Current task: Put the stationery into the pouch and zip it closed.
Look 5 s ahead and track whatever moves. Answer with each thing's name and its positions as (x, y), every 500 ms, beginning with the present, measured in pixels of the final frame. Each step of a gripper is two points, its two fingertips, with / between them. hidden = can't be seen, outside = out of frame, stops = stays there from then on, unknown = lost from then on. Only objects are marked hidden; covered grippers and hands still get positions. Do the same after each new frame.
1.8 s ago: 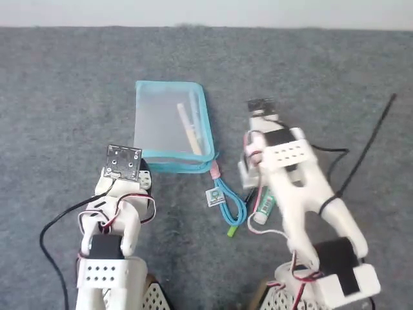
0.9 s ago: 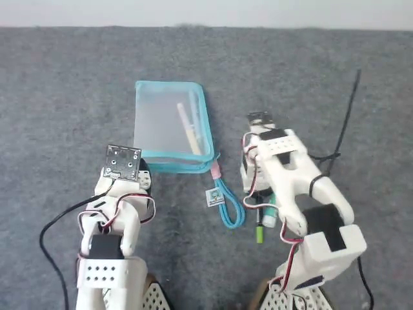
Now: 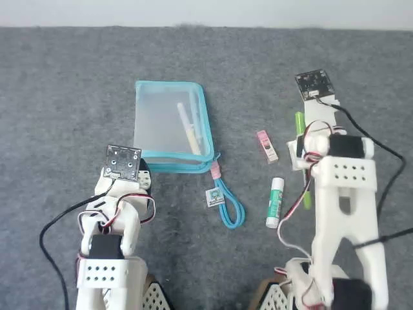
green and black pen: (303, 160) (297, 163) (297, 163) hidden (298, 163) (298, 167) (297, 171) (291, 173) (261, 163) (236, 173) (211, 183)
green and white glue stick: (275, 203) (275, 203) (275, 203) (275, 203) (275, 203) (267, 201) (255, 198) (246, 197) (246, 197) hidden hidden
right gripper: (299, 154)/(309, 152) (300, 148)/(316, 146) (293, 170)/(312, 165) (291, 178)/(310, 173) (295, 180)/(308, 177) (297, 180)/(307, 176) (296, 180)/(305, 176) (293, 186)/(302, 181) (272, 186)/(280, 180) (251, 193)/(258, 186) (230, 201)/(236, 193)

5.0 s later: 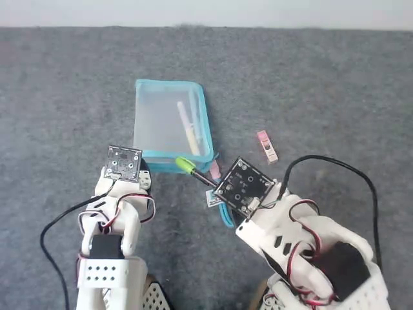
green and black pen: (211, 183) (206, 179) (198, 158) (172, 148) (172, 136) (173, 113) stops
left gripper: (139, 155)/(143, 159) (139, 155)/(143, 159) (139, 155)/(143, 159) (146, 155)/(149, 159) stops
right gripper: (230, 201)/(236, 193) (221, 193)/(227, 185) (227, 173)/(232, 165) (196, 168)/(203, 160) (190, 160)/(205, 149) (216, 161)/(231, 152) (243, 164)/(260, 156) (259, 161)/(277, 155) (260, 156)/(278, 150) (260, 157)/(277, 151) (261, 157)/(274, 152)

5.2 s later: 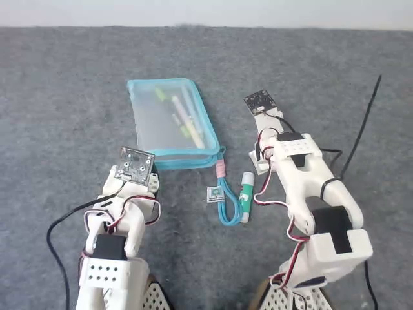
translucent blue zipper pouch: (173, 124) (173, 124) (173, 124) (173, 124) (173, 124) (166, 122) (167, 123) (176, 126) (185, 129) (189, 134) (185, 133)
green and black pen: (173, 113) (173, 113) (173, 113) (173, 113) (173, 113) (164, 113) (165, 114) (175, 118) (186, 121) (196, 122) (192, 122)
pink eraser: hidden (272, 149) (259, 155) (214, 167) (190, 175) (179, 153) (179, 141) (185, 141) (192, 141) (191, 147) (187, 146)
pale yellow and white pen: (188, 122) (188, 122) (188, 122) (188, 122) (188, 122) hidden hidden hidden (197, 127) (204, 136) (200, 135)
pale blue pen: (193, 112) (193, 112) (193, 112) (193, 112) (193, 112) hidden hidden hidden (203, 119) (212, 126) (208, 125)
left gripper: (148, 156)/(152, 160) (148, 156)/(152, 160) (148, 156)/(152, 160) (148, 156)/(152, 160) (148, 156)/(152, 160) (147, 155)/(151, 160) (153, 157)/(157, 161) (163, 160)/(167, 164) (174, 163)/(177, 167) (150, 160)/(154, 164) (146, 159)/(150, 163)
right gripper: (262, 157)/(274, 152) (269, 157)/(280, 153) (256, 163)/(267, 158) (213, 176)/(223, 170) (189, 183)/(198, 175) (177, 159)/(187, 152) (186, 153)/(198, 146) (209, 161)/(223, 154) (232, 169)/(247, 161) (241, 183)/(257, 177) (239, 193)/(256, 186)

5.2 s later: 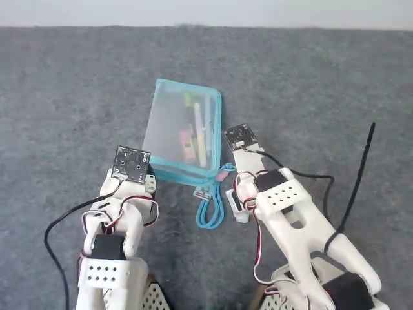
translucent blue zipper pouch: (185, 133) (185, 133) (185, 133) (185, 133) (185, 133) (185, 133) (186, 133) (192, 131) (195, 129) (186, 128) (185, 127)
green and white glue stick: (246, 197) (258, 192) (271, 188) (270, 188) (270, 189) (268, 188) (254, 185) (230, 184) (208, 179) (199, 156) (191, 145)
pale yellow and white pen: (200, 135) (200, 135) (200, 135) (200, 135) (200, 135) (200, 135) (202, 135) (207, 132) (212, 130) hidden hidden
pale blue pen: (208, 125) (208, 125) (208, 125) (208, 125) (208, 125) (208, 125) (209, 125) (214, 122) (217, 120) hidden hidden
left gripper: (146, 159)/(150, 163) (146, 159)/(150, 163) (146, 159)/(150, 163) (146, 159)/(150, 163) (146, 159)/(150, 163) (146, 159)/(150, 163) (149, 159)/(153, 164) (159, 160)/(163, 165) (166, 161)/(170, 165) stops
right gripper: (237, 196)/(254, 189) (251, 194)/(267, 188) (266, 193)/(279, 186) (266, 196)/(279, 189) (266, 196)/(279, 190) (264, 196)/(276, 189) (252, 195)/(264, 187) (228, 193)/(239, 185) (207, 188)/(217, 178) (197, 165)/(208, 157) (197, 169)/(215, 153)

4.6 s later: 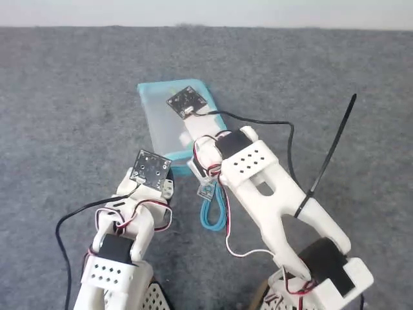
translucent blue zipper pouch: (185, 127) (185, 127) (186, 127) (187, 127) (185, 129) (183, 131) (178, 129) (172, 125) (167, 123) (173, 124) (187, 132)
green and black pen: (185, 118) (187, 118) (188, 117) (189, 117) (190, 119) (190, 120) (184, 118) (175, 114) (170, 113) (176, 114) (194, 120)
pink eraser: hidden hidden hidden (193, 131) (189, 129) (185, 128) (178, 124) (171, 121) (167, 119) (171, 119) (187, 120)
green and white glue stick: (197, 152) (190, 143) (183, 135) (177, 127) (174, 118) (171, 108) (162, 106) (152, 104) (146, 103) (152, 104) (173, 108)
pale yellow and white pen: hidden hidden hidden (201, 124) (200, 126) (199, 127) (193, 123) (186, 119) (181, 117) (186, 118) (202, 125)
pale blue pen: hidden hidden hidden (204, 115) (204, 117) (205, 120) (198, 117) (190, 113) (184, 111) (190, 112) (208, 122)
left gripper: (166, 160)/(170, 164) (166, 160)/(170, 164) (166, 160)/(170, 164) (165, 160)/(169, 164) (158, 159)/(162, 163) (151, 157)/(154, 162) (149, 156)/(152, 161) (148, 155)/(152, 160) (148, 155)/(152, 160) (149, 155)/(153, 160) (153, 156)/(156, 161)
right gripper: (195, 161)/(206, 152) (198, 171)/(217, 153) (200, 182)/(228, 154) (204, 189)/(236, 156) (208, 184)/(232, 162) (213, 179)/(229, 168) (213, 175)/(226, 169) (212, 171)/(222, 168) (212, 169)/(220, 166) (230, 162)/(237, 159) (218, 175)/(224, 170)

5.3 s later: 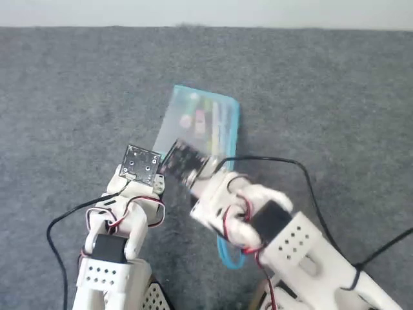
translucent blue zipper pouch: (198, 139) (214, 153) (216, 153) (216, 152) (215, 152) (214, 153) (214, 151) (215, 149) (210, 139) stops
green and black pen: (208, 127) (230, 149) (232, 148) (232, 147) (231, 147) (229, 147) (229, 147) (230, 145) (225, 132) (224, 133) (225, 138)
pink eraser: (200, 122) (226, 139) (229, 135) (229, 133) (228, 133) (227, 132) (228, 131) (228, 129) (220, 118) (220, 118) (223, 121)
green and white glue stick: (190, 111) (219, 126) (220, 124) (219, 123) (219, 123) (218, 123) (218, 122) (217, 121) (203, 112) stops
pale yellow and white pen: (215, 132) (236, 155) (238, 153) (238, 152) (237, 152) (236, 152) (236, 153) (237, 150) (232, 136) (232, 137) (233, 142)
pale blue pen: (223, 131) (246, 156) (247, 153) (247, 152) (247, 152) (246, 152) (246, 151) (247, 149) (241, 136) (240, 138) (242, 141)
left gripper: (156, 158)/(160, 162) (160, 163)/(163, 167) (163, 163)/(167, 168) (164, 163)/(168, 168) (163, 163)/(167, 168) (163, 163)/(167, 168) (164, 163)/(168, 168) (165, 162)/(168, 167) (163, 160)/(167, 164) stops
right gripper: (197, 191)/(202, 185) (187, 208)/(192, 202) (193, 203)/(198, 196) (193, 214)/(210, 189) (203, 214)/(242, 164) (206, 206)/(249, 161) (203, 208)/(243, 166) (206, 203)/(246, 160) (214, 187)/(257, 146) (209, 189)/(241, 159) (213, 185)/(234, 167)

